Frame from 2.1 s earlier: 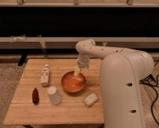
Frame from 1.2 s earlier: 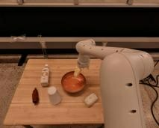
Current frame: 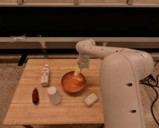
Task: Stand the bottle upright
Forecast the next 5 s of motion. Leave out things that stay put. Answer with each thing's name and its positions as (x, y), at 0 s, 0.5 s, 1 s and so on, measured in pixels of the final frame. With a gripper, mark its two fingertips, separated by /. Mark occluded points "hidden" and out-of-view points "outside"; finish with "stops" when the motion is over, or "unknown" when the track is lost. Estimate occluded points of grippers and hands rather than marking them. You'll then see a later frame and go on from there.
robot's right gripper: (76, 77)/(86, 70) (76, 77)/(86, 69) (68, 73)/(79, 66) (55, 69)/(67, 62) (44, 73)/(57, 64) (37, 75)/(49, 65) (37, 75)/(49, 65) (39, 77)/(50, 68) (39, 77)/(50, 68) (41, 79)/(52, 70) (43, 78)/(50, 73)

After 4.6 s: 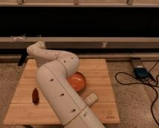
robot's right gripper: (41, 79)/(52, 70) (44, 77)/(49, 73) (45, 74)/(46, 74) (44, 73)/(44, 72) (45, 70)/(45, 70) (42, 73)/(43, 73) (43, 80)/(45, 72) (44, 82)/(47, 70) (45, 82)/(48, 70) (42, 83)/(45, 70) (40, 84)/(42, 71)

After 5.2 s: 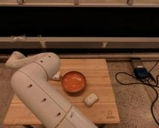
white labeled bottle: (49, 74) (49, 74) (49, 75) (51, 75) (54, 75) (57, 74) hidden (55, 71) (54, 70) (54, 68) (55, 66)
orange bowl: (74, 82) (74, 82) (74, 82) (74, 82) (75, 83) (77, 84) (77, 84) hidden hidden (77, 84) (77, 84)
robot's right gripper: (40, 84)/(41, 71) (41, 84)/(42, 70) (42, 79)/(43, 73) (43, 76)/(43, 75) (45, 73)/(45, 73) (46, 70)/(47, 69) (47, 67)/(48, 66) (47, 66)/(47, 65) (45, 64)/(46, 63) (45, 62)/(46, 61) (47, 59)/(47, 58)

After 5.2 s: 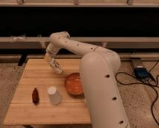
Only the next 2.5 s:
robot's right gripper: (47, 58)/(48, 57) (48, 56)/(48, 55) (49, 55)/(50, 55) (47, 58)/(51, 53) (46, 60)/(53, 52) (49, 62)/(56, 53)

